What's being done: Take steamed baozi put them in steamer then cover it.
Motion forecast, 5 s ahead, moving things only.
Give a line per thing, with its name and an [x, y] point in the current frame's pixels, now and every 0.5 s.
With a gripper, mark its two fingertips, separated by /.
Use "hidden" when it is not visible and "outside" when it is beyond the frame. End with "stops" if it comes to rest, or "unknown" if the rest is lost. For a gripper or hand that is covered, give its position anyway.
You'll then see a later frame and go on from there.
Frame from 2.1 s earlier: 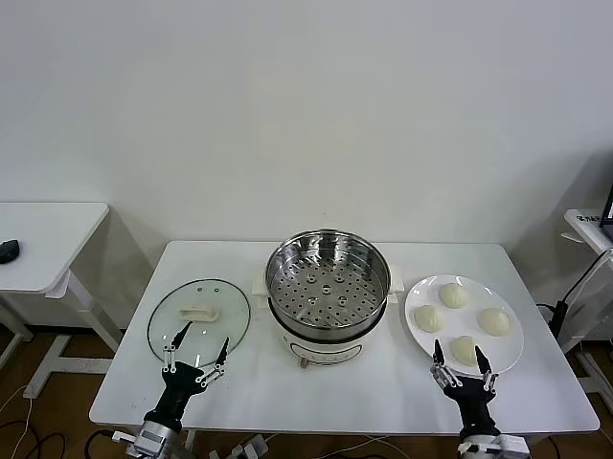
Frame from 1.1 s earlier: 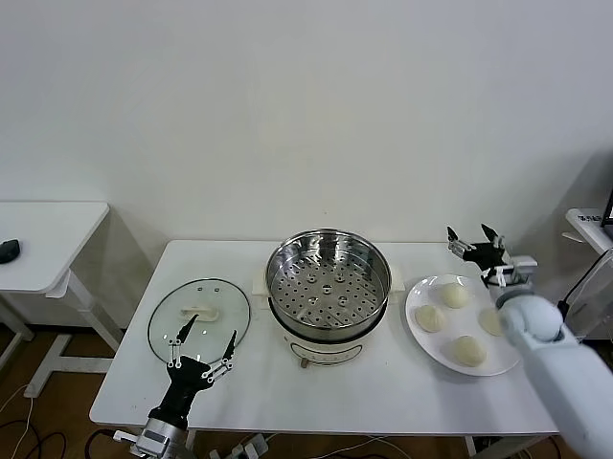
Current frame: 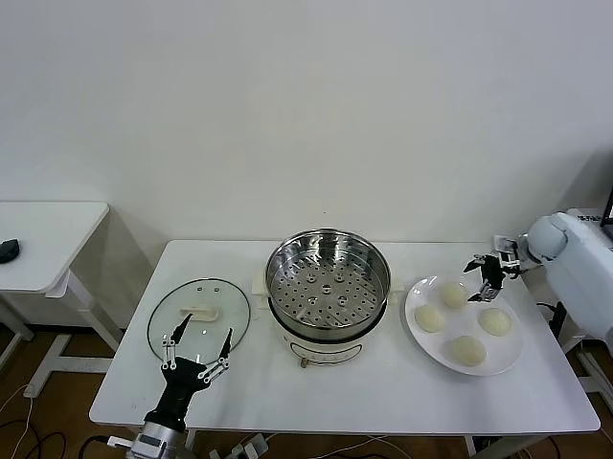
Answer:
white baozi: [454, 296] [454, 296] [454, 296] [453, 273] [391, 221] [338, 244] [329, 256] [322, 264] stops
robot's right gripper: [470, 274]/[474, 304] [461, 280]/[466, 309] [458, 286]/[462, 308] [447, 250]/[456, 273] [372, 214]/[394, 231] [328, 242]/[354, 252] [318, 257]/[344, 264] [319, 253]/[352, 262] [379, 224]/[404, 250] [434, 263]/[449, 293] [432, 291]/[442, 321]

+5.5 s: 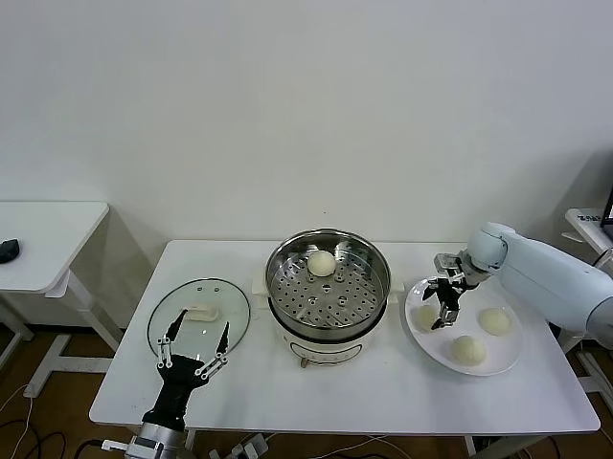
white baozi: [429, 318] [429, 312] [421, 274] [367, 254] [319, 274] [298, 287] stops
robot's left gripper: [184, 312]/[228, 325] [182, 310]/[226, 323] [185, 305]/[229, 318] [191, 302]/[235, 316] [194, 301]/[238, 315] [192, 302]/[236, 316] [189, 302]/[233, 316] [193, 303]/[238, 317] [193, 305]/[238, 319] [190, 308]/[234, 321] [186, 309]/[230, 321]
robot's right gripper: [430, 301]/[438, 330] [434, 302]/[440, 325] [426, 254]/[436, 276] [363, 243]/[377, 265] [314, 265]/[325, 286] [299, 276]/[308, 299] [303, 263]/[315, 294] [388, 244]/[405, 276] [467, 281]/[486, 313] [472, 316]/[489, 348] [467, 330]/[483, 362]

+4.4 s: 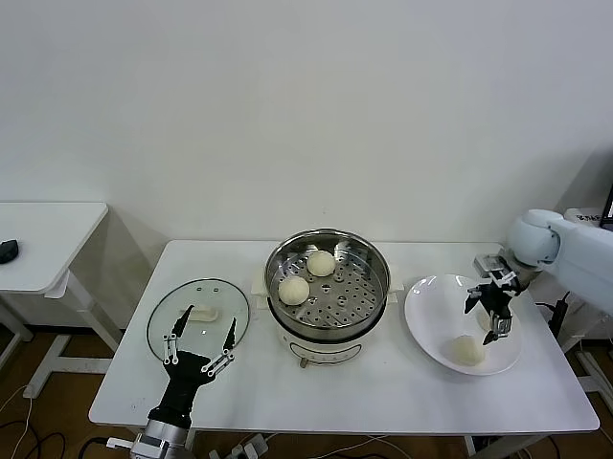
white baozi: [467, 350] [467, 350] [466, 346] [461, 323] [418, 254] [359, 269] [346, 298] [342, 307] stops
robot's right gripper: [472, 313]/[490, 345] [468, 329]/[484, 361] [466, 336]/[479, 363] [461, 315]/[475, 340] [409, 243]/[433, 264] [350, 267]/[381, 273] [336, 299]/[367, 295] [329, 314]/[363, 306] [339, 280]/[377, 281] [445, 238]/[473, 266] [500, 276]/[514, 307]

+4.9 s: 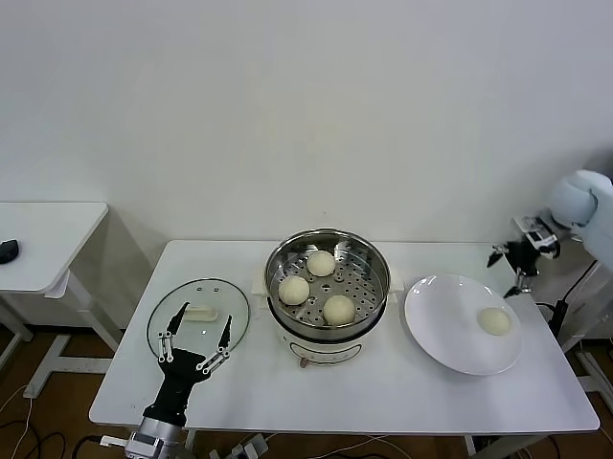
white baozi: [494, 321] [494, 321] [494, 321] [495, 294] [422, 258] [378, 264] [359, 275] stops
robot's left gripper: [185, 305]/[230, 318] [184, 308]/[229, 321] [185, 307]/[229, 321] [189, 305]/[234, 319] [193, 302]/[238, 317] [191, 301]/[236, 315] [187, 301]/[233, 314] [187, 301]/[232, 314] [182, 300]/[228, 312] [180, 291]/[226, 305] [171, 279]/[218, 293]
robot's right gripper: [496, 268]/[511, 299] [502, 300]/[511, 330] [502, 310]/[506, 335] [500, 281]/[507, 305] [426, 237]/[438, 260] [377, 251]/[389, 274] [361, 263]/[373, 285] [361, 266]/[372, 288] [358, 256]/[373, 285] [326, 184]/[325, 221] [413, 116]/[377, 139]

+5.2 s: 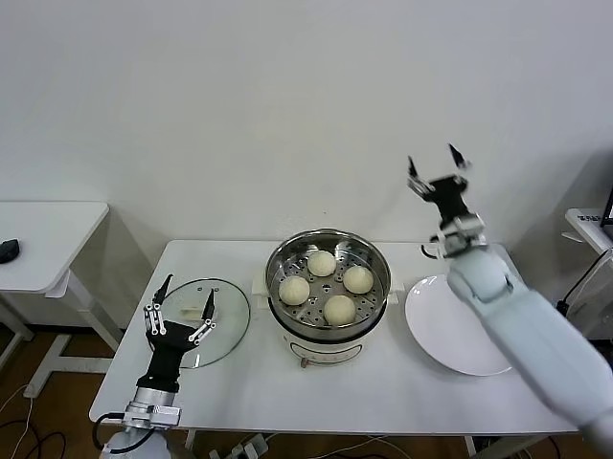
glass lid with cream handle: [198, 322] [198, 322] [198, 322] [198, 322] [198, 322] [198, 322] [195, 318] [181, 282] [230, 272] [296, 270] [323, 270]
robot's left gripper: [169, 277]/[214, 291] [180, 294]/[203, 314] [191, 305]/[199, 325] [192, 298]/[198, 317] [200, 288]/[205, 308] [201, 285]/[205, 299] [201, 291]/[202, 295] [178, 261]/[180, 263] [225, 217]/[228, 220] [312, 226]/[313, 230] [338, 231]/[338, 235]
robot's right gripper: [456, 145]/[415, 157] [520, 237]/[477, 235] [528, 278]/[484, 274] [528, 289]/[484, 284] [524, 294]/[481, 290] [522, 296]/[478, 292] [518, 294]/[475, 291] [518, 290]/[475, 287] [521, 286]/[478, 283] [517, 291]/[474, 287] [514, 295]/[472, 290]

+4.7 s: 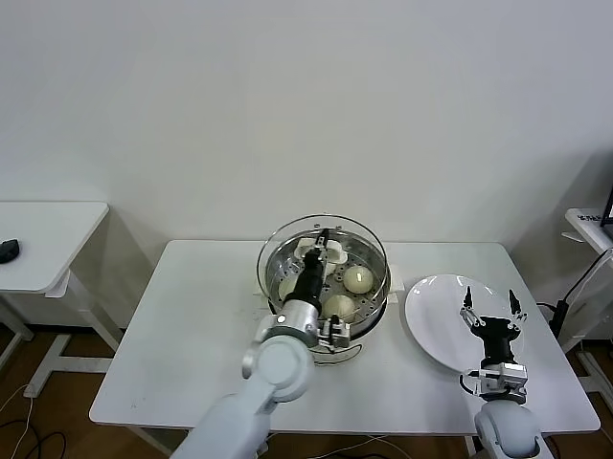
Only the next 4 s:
robot's left gripper: [324, 229]/[325, 233] [340, 232]/[340, 236] [335, 235]/[334, 239] [332, 239]/[332, 243] [333, 242]/[333, 246] [332, 234]/[331, 251] [324, 234]/[326, 264] [269, 218]/[293, 248] [206, 237]/[243, 254]
robot's right gripper: [516, 293]/[473, 289] [514, 295]/[472, 290] [513, 293]/[472, 288] [514, 290]/[473, 286] [513, 290]/[472, 286] [513, 291]/[472, 287] [514, 287]/[472, 283] [511, 290]/[470, 286] [504, 303]/[465, 298]

